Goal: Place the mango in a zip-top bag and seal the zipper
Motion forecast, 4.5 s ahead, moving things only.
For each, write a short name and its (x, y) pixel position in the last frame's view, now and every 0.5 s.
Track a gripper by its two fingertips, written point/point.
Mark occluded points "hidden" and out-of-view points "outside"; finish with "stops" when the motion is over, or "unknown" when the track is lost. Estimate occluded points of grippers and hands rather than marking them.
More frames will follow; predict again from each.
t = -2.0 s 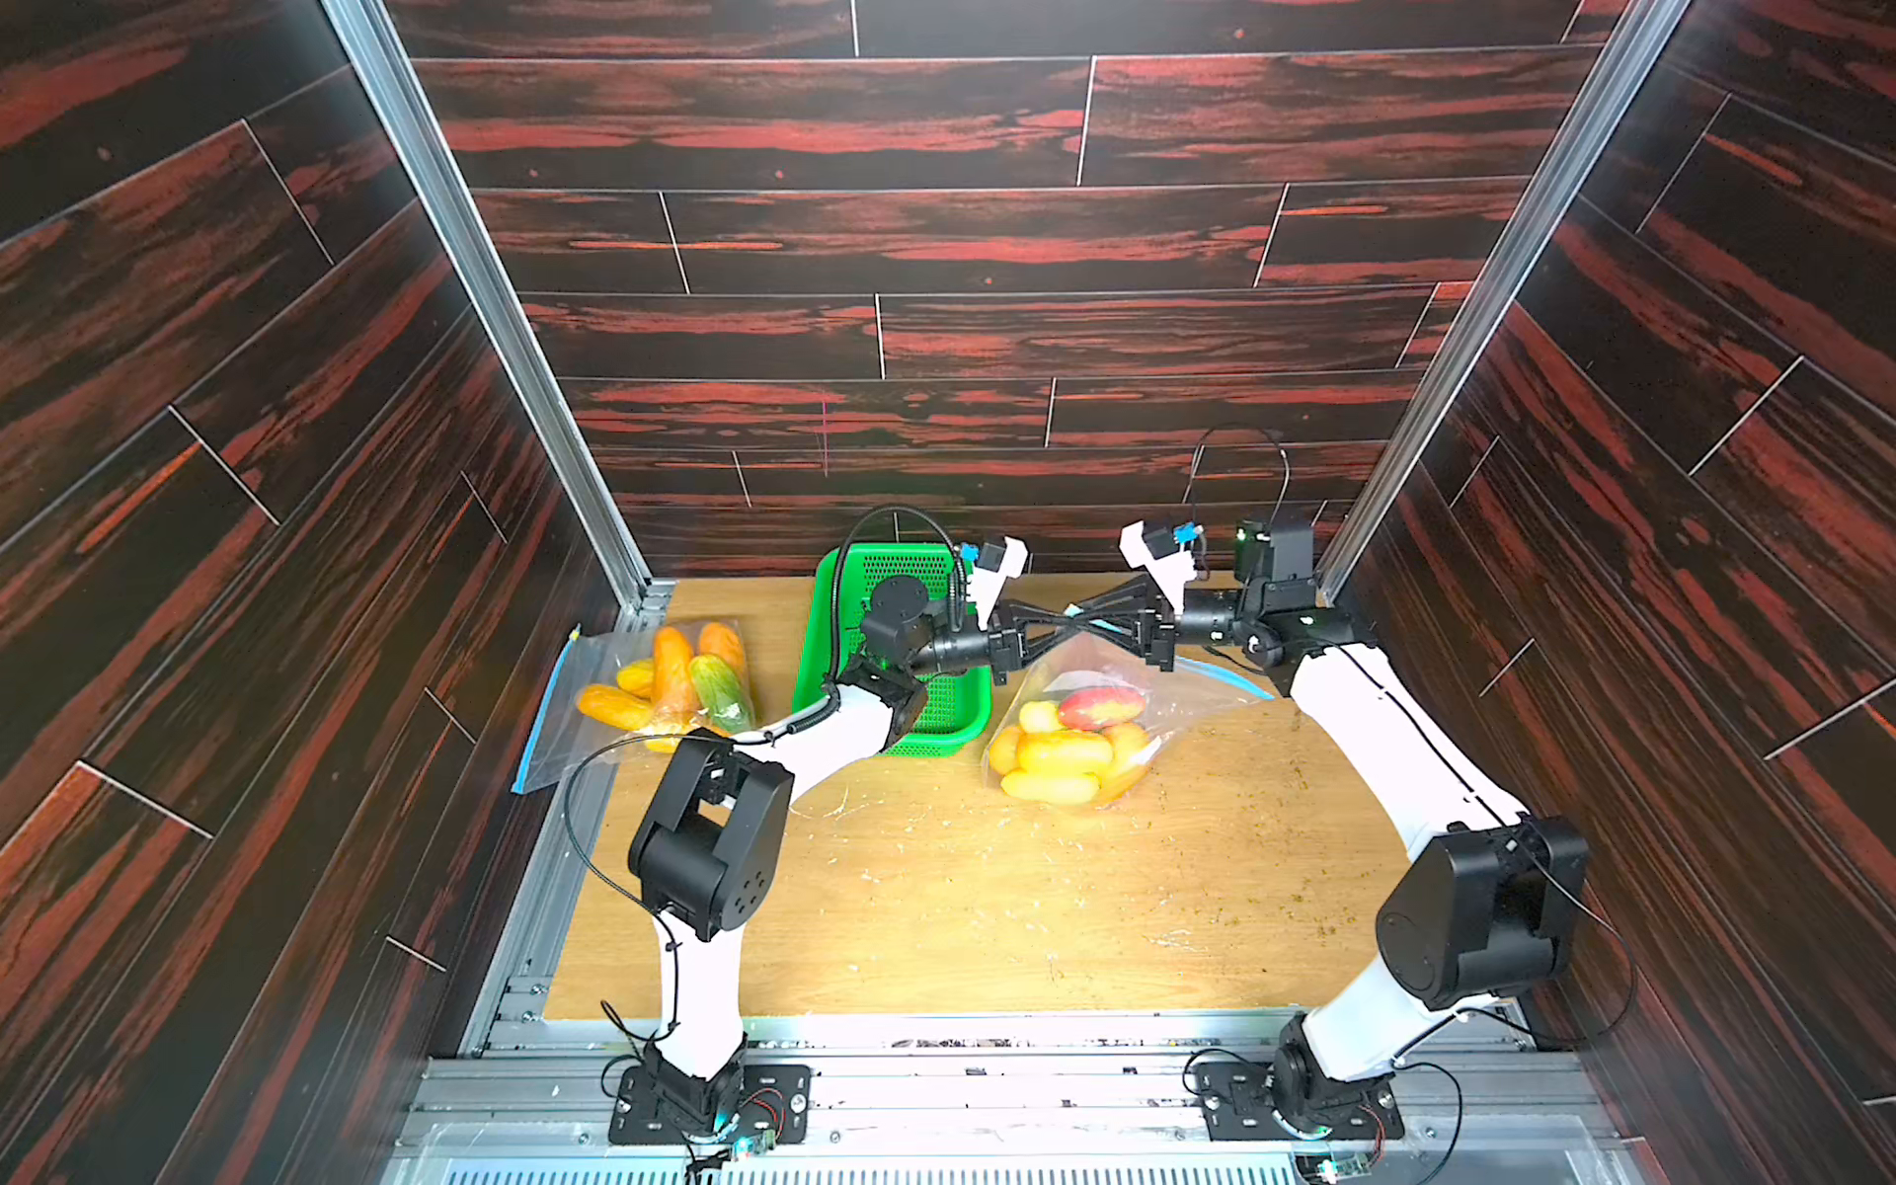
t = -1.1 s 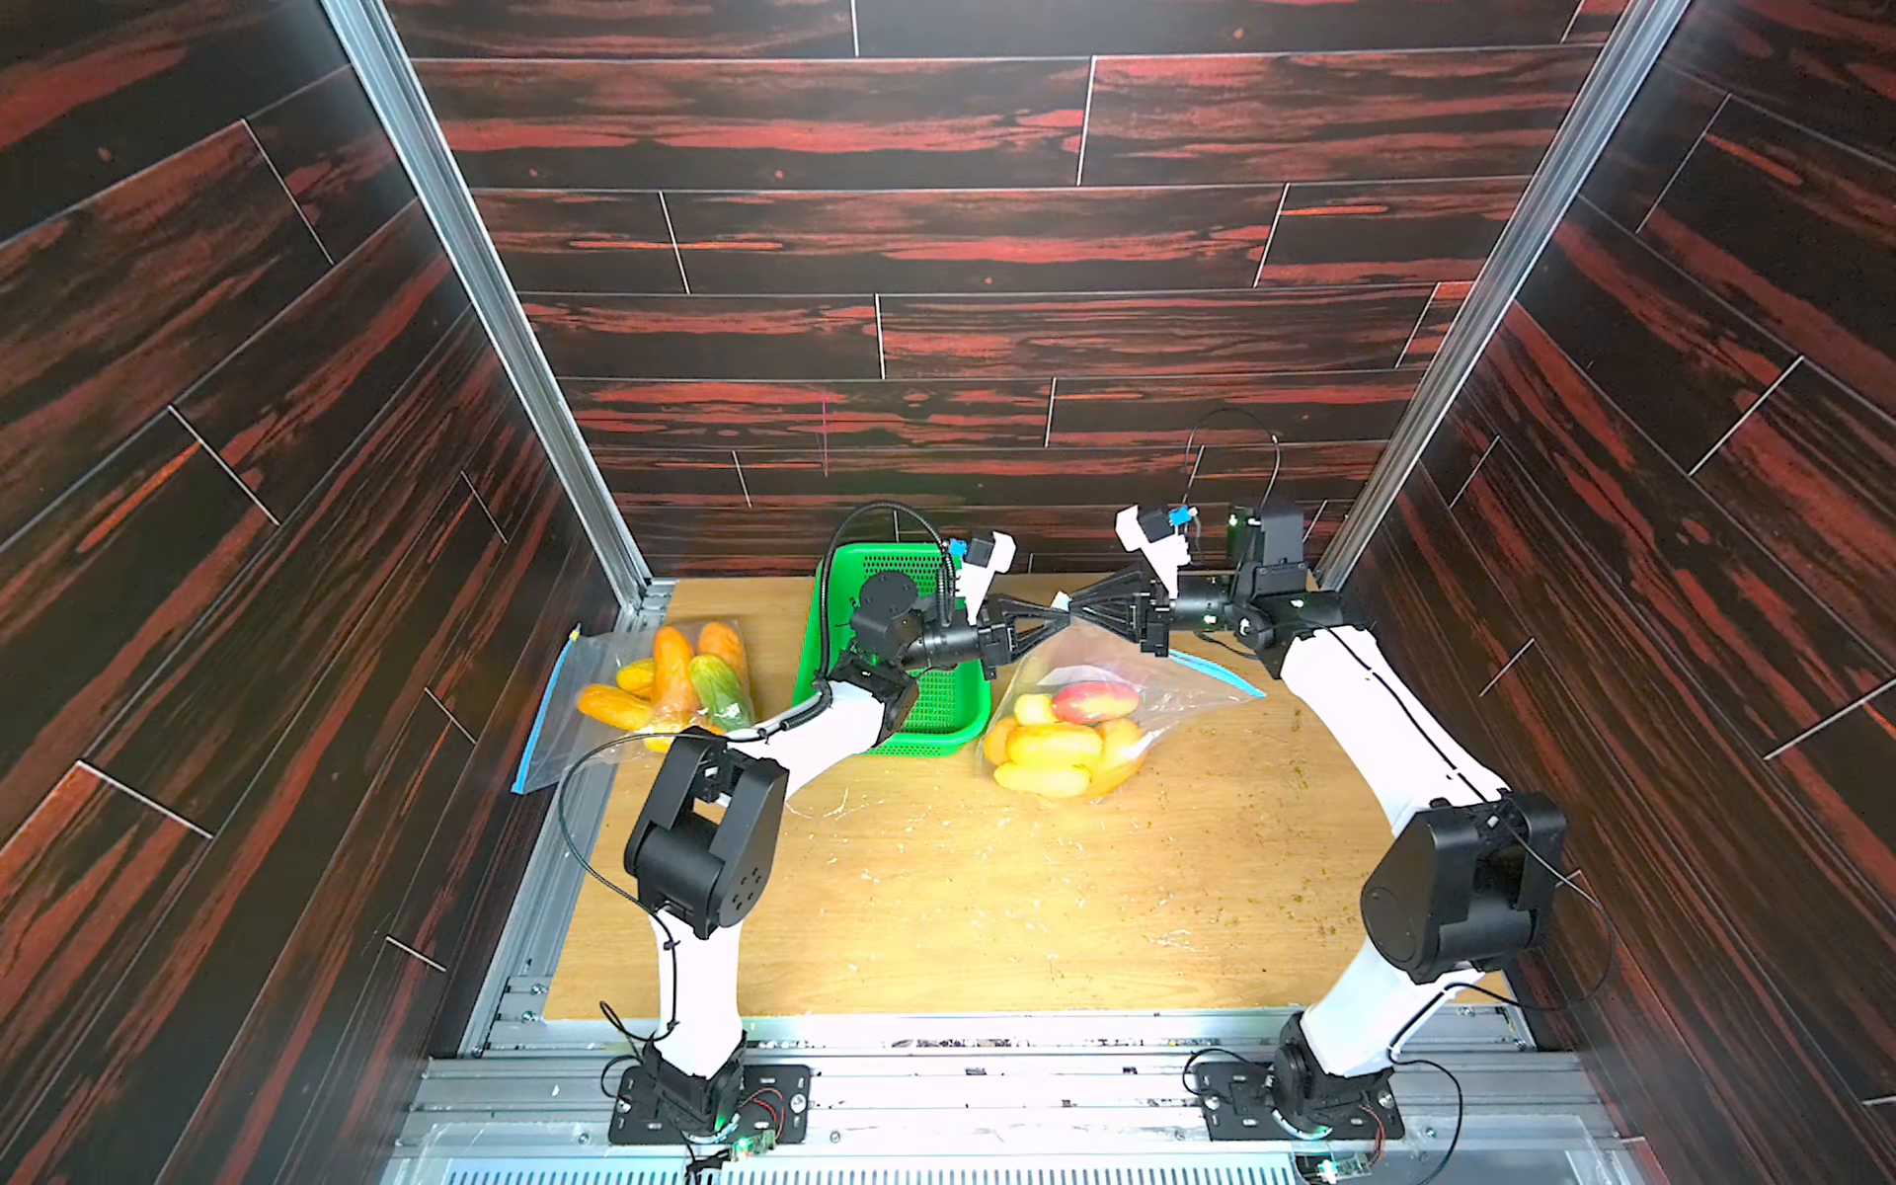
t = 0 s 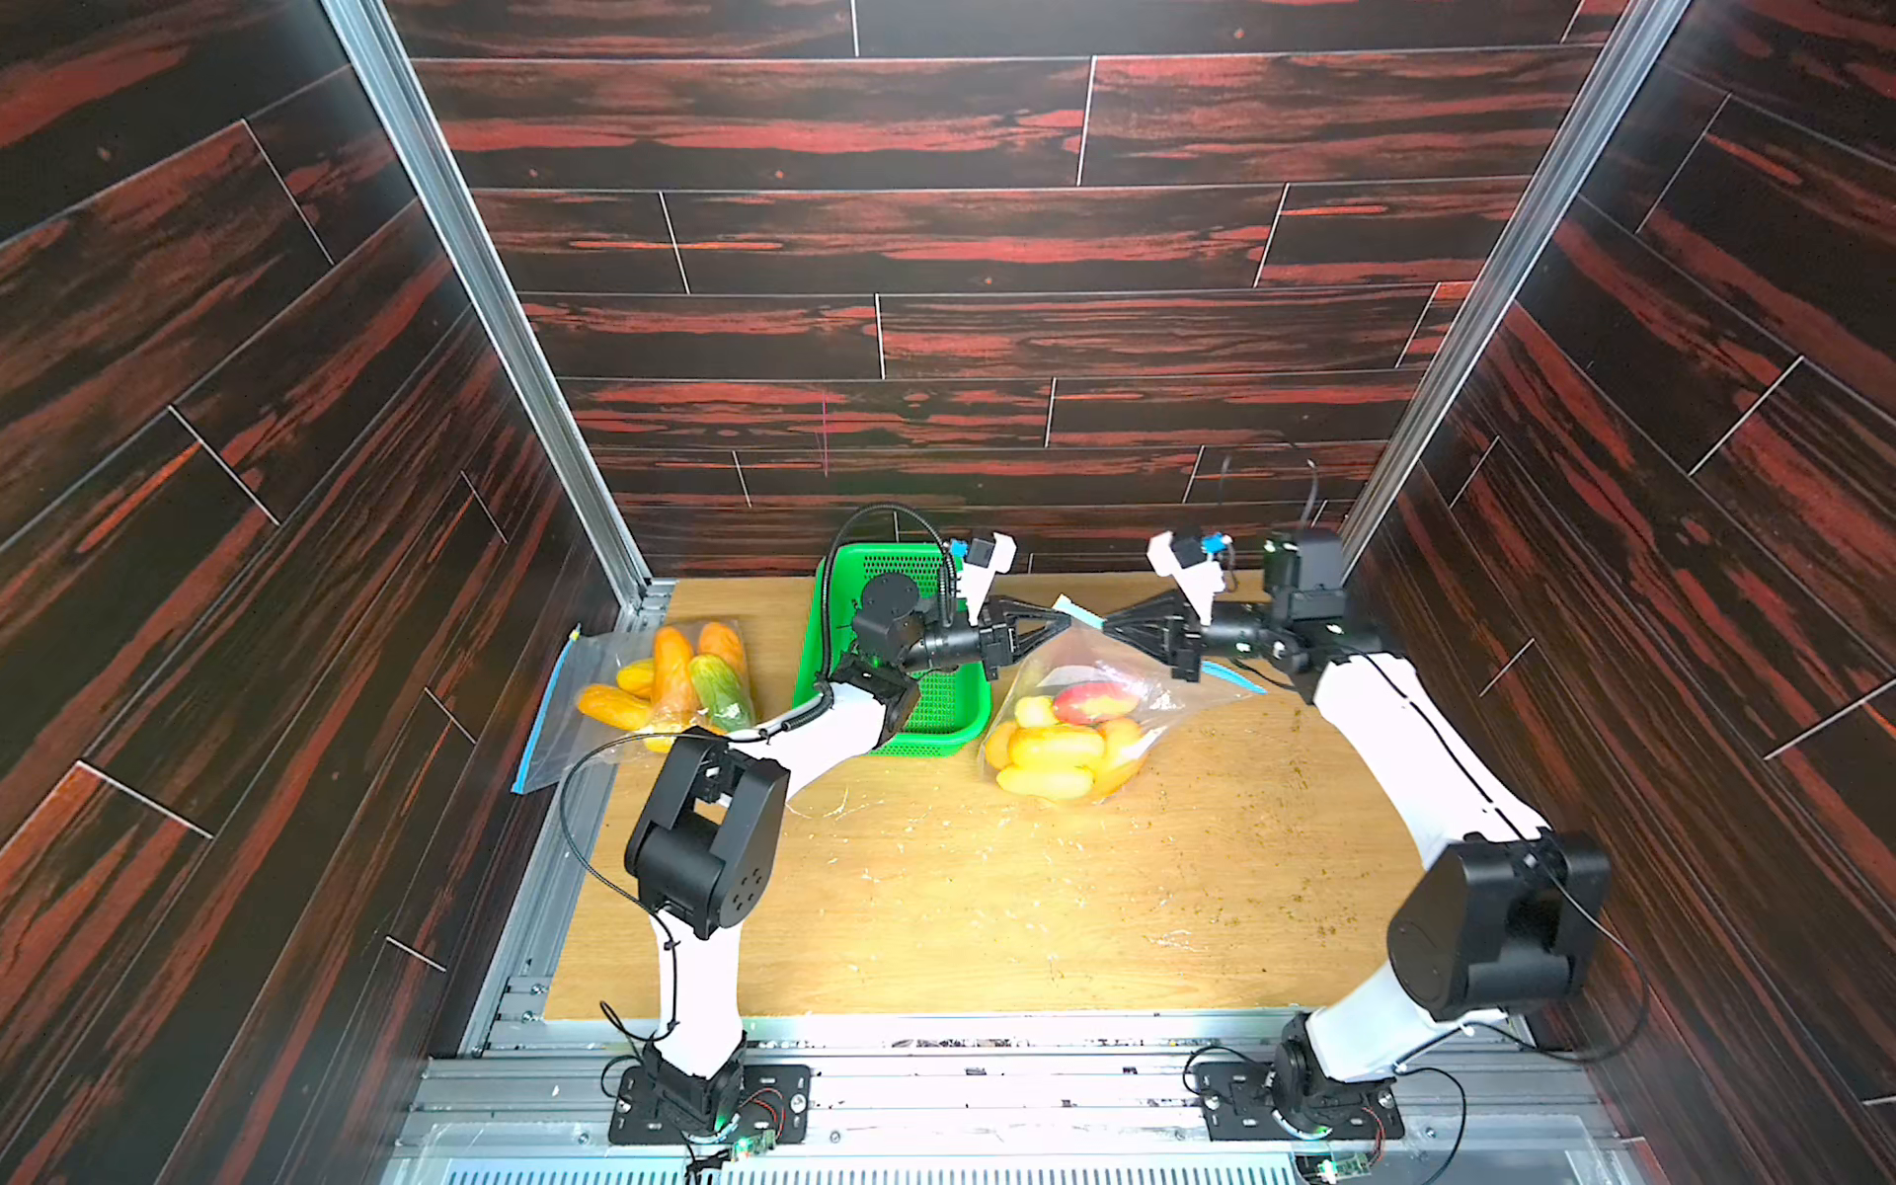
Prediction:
robot's left gripper: (1067, 617)/(1067, 617) (1060, 613)/(1060, 613) (1056, 608)/(1056, 608) (1037, 585)/(1052, 599) (938, 578)/(996, 594) (723, 744)/(796, 726) (666, 769)/(738, 745) (690, 776)/(760, 760) (695, 753)/(765, 740) (696, 754)/(765, 740)
robot's right gripper: (1106, 624)/(1106, 623) (1229, 652)/(1230, 651) (1262, 662)/(1262, 662) (1257, 643)/(1268, 633) (1270, 651)/(1311, 650) (1223, 721)/(1283, 724) (1235, 741)/(1299, 752) stops

